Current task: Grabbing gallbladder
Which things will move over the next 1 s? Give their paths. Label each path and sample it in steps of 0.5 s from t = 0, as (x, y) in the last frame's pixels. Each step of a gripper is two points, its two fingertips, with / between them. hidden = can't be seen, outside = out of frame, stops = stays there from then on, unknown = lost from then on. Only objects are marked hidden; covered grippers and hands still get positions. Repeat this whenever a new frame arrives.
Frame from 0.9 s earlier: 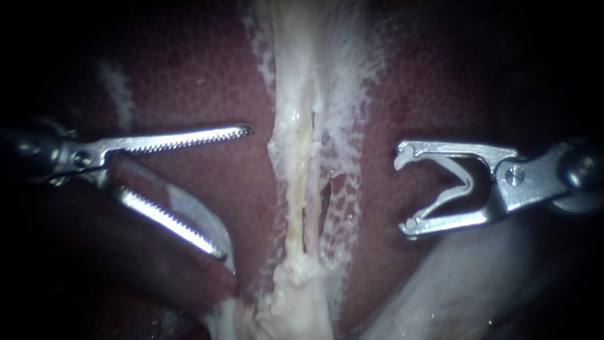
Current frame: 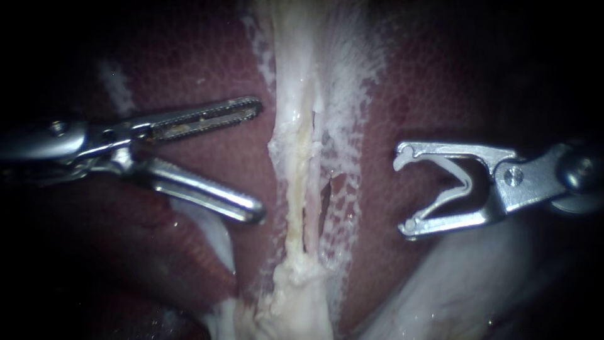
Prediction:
left gripper: (261, 106)/(262, 215) (281, 127)/(283, 218) (300, 157)/(304, 168)

